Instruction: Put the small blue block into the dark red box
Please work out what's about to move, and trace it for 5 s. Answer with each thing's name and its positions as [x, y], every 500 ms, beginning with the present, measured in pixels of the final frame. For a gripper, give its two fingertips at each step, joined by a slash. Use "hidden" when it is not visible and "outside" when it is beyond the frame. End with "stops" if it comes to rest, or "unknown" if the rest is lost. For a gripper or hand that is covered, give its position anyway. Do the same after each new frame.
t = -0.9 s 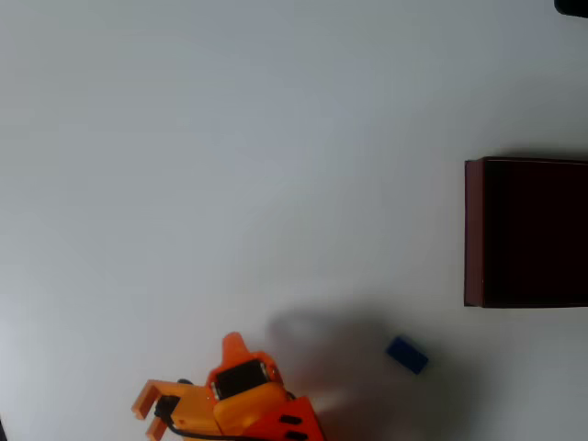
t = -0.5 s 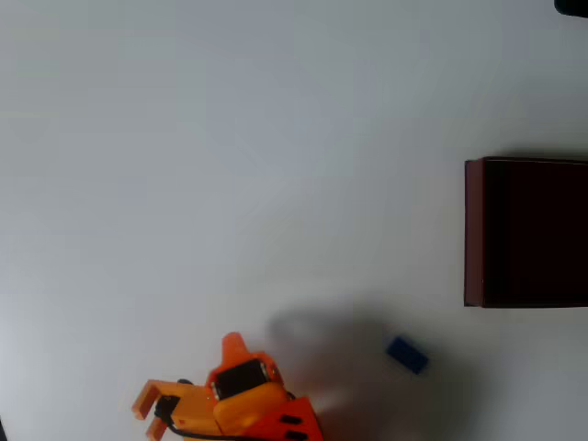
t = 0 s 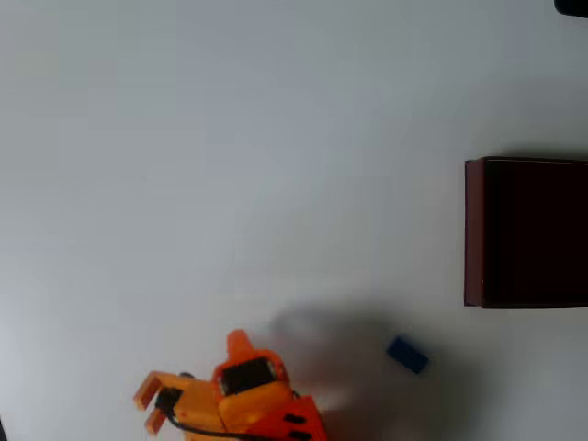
small blue block: [407, 355] [407, 355] hidden hidden hidden hidden hidden hidden hidden hidden [513, 232]
orange robot gripper: [237, 331]/[239, 339] [328, 285]/[307, 322] [396, 296]/[370, 336] [435, 308]/[406, 347] [428, 323]/[403, 355] [421, 337]/[399, 363] [416, 342]/[399, 363] [449, 319]/[434, 337] [508, 277]/[493, 296] [508, 234]/[488, 261] [382, 257]/[374, 275]

